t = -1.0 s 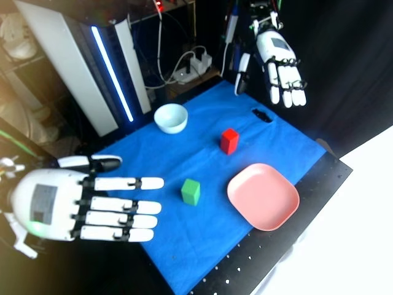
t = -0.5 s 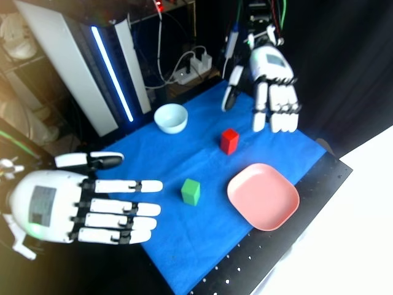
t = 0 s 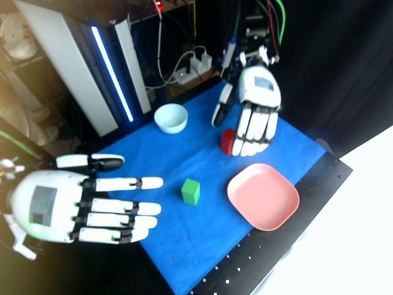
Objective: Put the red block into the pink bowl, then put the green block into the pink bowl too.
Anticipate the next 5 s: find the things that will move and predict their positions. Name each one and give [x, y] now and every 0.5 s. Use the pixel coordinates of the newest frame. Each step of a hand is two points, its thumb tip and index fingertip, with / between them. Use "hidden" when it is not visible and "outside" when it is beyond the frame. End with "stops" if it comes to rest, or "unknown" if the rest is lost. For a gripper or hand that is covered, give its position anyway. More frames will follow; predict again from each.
red block: [230, 141] [229, 142] [245, 148] [261, 154] [262, 175] [267, 199] [268, 203] stops
left robot hand: [123, 162]/[162, 183] [123, 163]/[161, 184] [125, 164]/[163, 184] [127, 165]/[164, 185] [128, 167]/[166, 185] [131, 166]/[169, 181] [134, 161]/[174, 176] [155, 156]/[199, 167] [171, 164]/[217, 172] [176, 177]/[219, 185] [178, 184]/[214, 191]
right robot hand: [214, 125]/[235, 154] [222, 133]/[233, 158] [237, 140]/[249, 164] [251, 148]/[265, 169] [255, 161]/[281, 187] [246, 148]/[281, 179] [233, 117]/[272, 135] [233, 99]/[279, 104] [232, 92]/[280, 93] [231, 93]/[278, 92] [232, 94]/[277, 92]

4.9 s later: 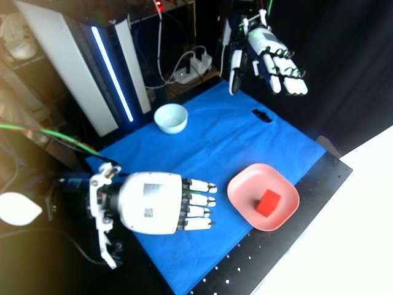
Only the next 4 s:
green block: [191, 192] [189, 191] hidden hidden hidden hidden [267, 190] stops
left robot hand: [178, 183]/[216, 190] [180, 186]/[207, 193] [206, 173]/[231, 181] [243, 164]/[266, 170] [253, 169]/[280, 174] [249, 155]/[285, 159] [187, 142]/[241, 146] [124, 143]/[149, 169] [105, 145]/[115, 178]
right robot hand: [232, 94]/[277, 92] [232, 95]/[276, 93] [230, 95]/[274, 95] [230, 96]/[275, 96] [231, 96]/[275, 97] [231, 96]/[275, 97] [229, 92]/[275, 92] [226, 77]/[276, 69] [227, 56]/[280, 47]

